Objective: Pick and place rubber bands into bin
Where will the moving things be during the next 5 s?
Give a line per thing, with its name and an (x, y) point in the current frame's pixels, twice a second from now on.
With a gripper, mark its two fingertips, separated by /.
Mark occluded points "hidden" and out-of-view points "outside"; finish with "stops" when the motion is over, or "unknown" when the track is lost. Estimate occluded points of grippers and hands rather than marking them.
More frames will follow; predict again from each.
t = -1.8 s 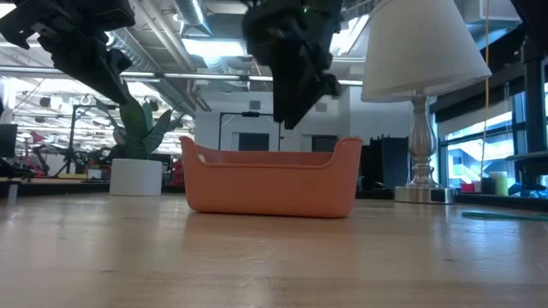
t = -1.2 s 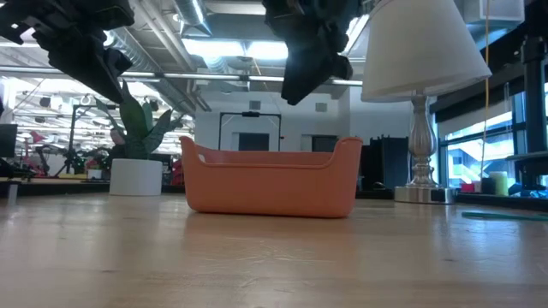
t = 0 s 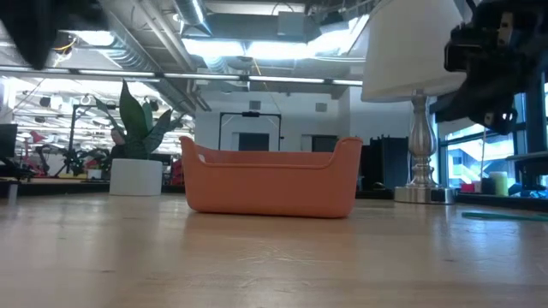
yellow rubber band: hidden hidden hidden hidden hidden (84, 58) (169, 78) (266, 108) hidden hidden hidden
robot's left gripper: (43, 73)/(43, 73) outside outside outside outside outside (195, 62)/(195, 62) (265, 106)/(265, 106) (270, 160)/(270, 160) (273, 136)/(276, 135) (263, 67)/(266, 62)
robot's right gripper: (443, 116)/(443, 117) (448, 118)/(448, 119) (455, 116)/(455, 117) (455, 116)/(455, 117) (454, 115)/(454, 116) (454, 115)/(454, 116) (452, 115)/(452, 116) (438, 115)/(438, 116) (434, 122)/(434, 124) (434, 128)/(435, 129) (435, 128)/(435, 129)

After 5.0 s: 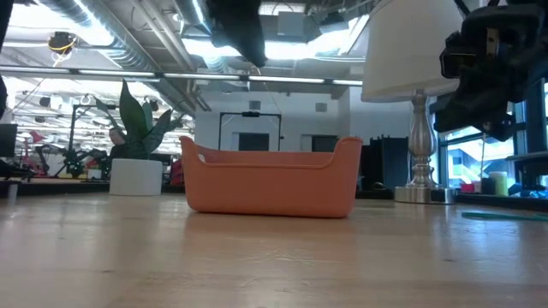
robot's left gripper: (263, 67)/(266, 62) (192, 106)/(192, 106) (152, 92)/(152, 92) (150, 105)/(150, 105) (139, 94)/(139, 94) (132, 75)/(132, 75) (131, 70)/(131, 70) (137, 73)/(137, 73) (140, 70)/(140, 70) stops
robot's right gripper: (435, 128)/(435, 129) (472, 105)/(472, 105) outside outside outside outside outside outside outside (338, 29)/(338, 29) (311, 121)/(311, 121)

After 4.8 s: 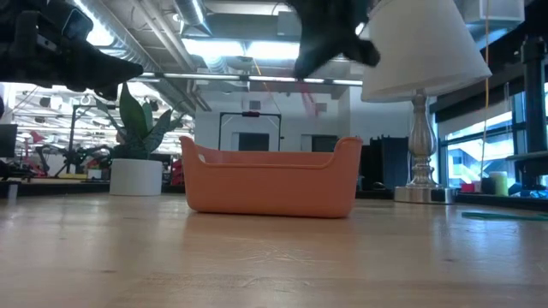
teal rubber band: (507, 216) (507, 216) (507, 216) (507, 216) (507, 216) (507, 216) (507, 216) (506, 216) (486, 199) (383, 96) hidden
robot's right gripper: (296, 76)/(296, 76) (317, 160)/(318, 160) (311, 161)/(321, 163) (325, 102)/(334, 106) (425, 114)/(429, 119) (515, 167)/(506, 170) (514, 200)/(493, 198) (532, 237)/(513, 228) (502, 215)/(501, 215) (385, 84)/(385, 84) (261, 49)/(261, 49)

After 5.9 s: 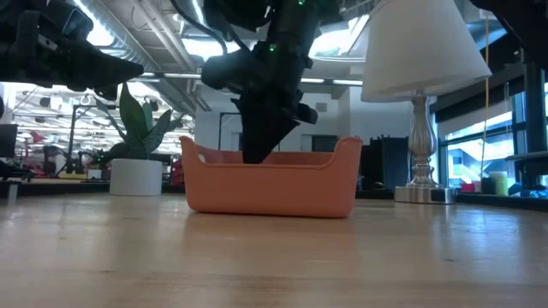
robot's right gripper: (246, 163)/(253, 164) (261, 117)/(267, 119) (329, 97)/(330, 99) (412, 68)/(412, 68) (446, 39)/(446, 39) (447, 33)/(447, 33) (448, 29)/(447, 30) (454, 67)/(454, 68) stops

